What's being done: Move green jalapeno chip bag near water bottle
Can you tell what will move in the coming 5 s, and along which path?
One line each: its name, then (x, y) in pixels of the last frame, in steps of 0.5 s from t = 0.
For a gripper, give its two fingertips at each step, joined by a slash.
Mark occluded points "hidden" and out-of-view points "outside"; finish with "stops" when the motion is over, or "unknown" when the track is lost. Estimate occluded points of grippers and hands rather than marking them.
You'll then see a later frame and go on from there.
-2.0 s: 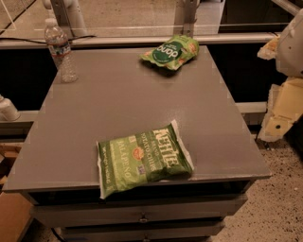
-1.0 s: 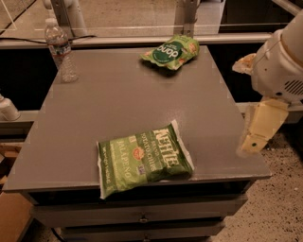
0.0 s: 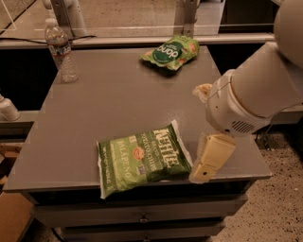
green jalapeno chip bag: (143, 160) (143, 160) (143, 160) (143, 159) (141, 156) (141, 148) (142, 134) (143, 120) (144, 106) (144, 86) (144, 65)
robot gripper with yellow fingers: (195, 180)/(195, 92) (196, 182)/(196, 94) (178, 187)/(183, 105) (158, 185)/(165, 117) (143, 171)/(149, 131) (143, 156)/(149, 131) (143, 136)/(149, 120) (144, 122)/(150, 106) (145, 108)/(151, 92) (145, 88)/(150, 73) (144, 67)/(149, 54)

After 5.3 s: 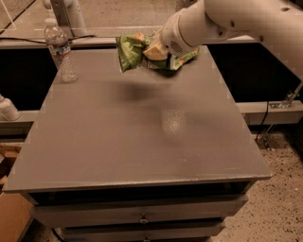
green jalapeno chip bag: (144, 52) (139, 57) (134, 62) (130, 60) (125, 57) (121, 58) (116, 59) (112, 59) (111, 60) (108, 63) (106, 67)
robot gripper with yellow fingers: (144, 53)/(149, 41) (139, 59)/(143, 48) (134, 65)/(138, 54) (129, 62)/(133, 51) (126, 58)/(130, 48) (121, 60)/(125, 49) (116, 60)/(121, 50) (113, 60)/(117, 50) (111, 61)/(115, 51) (108, 65)/(112, 54) (105, 69)/(109, 59)

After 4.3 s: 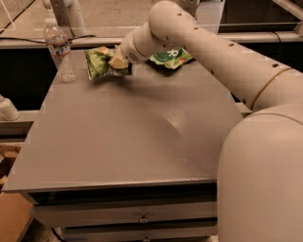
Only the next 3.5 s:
green jalapeno chip bag: (108, 62) (106, 66) (104, 68) (104, 68) (105, 68) (108, 66) stops
robot gripper with yellow fingers: (109, 63)/(113, 53) (106, 68)/(110, 57) (103, 70)/(107, 60) (102, 72)/(107, 60) (101, 79)/(109, 57) (99, 87)/(113, 52) (102, 87)/(120, 44) (108, 84)/(130, 37)

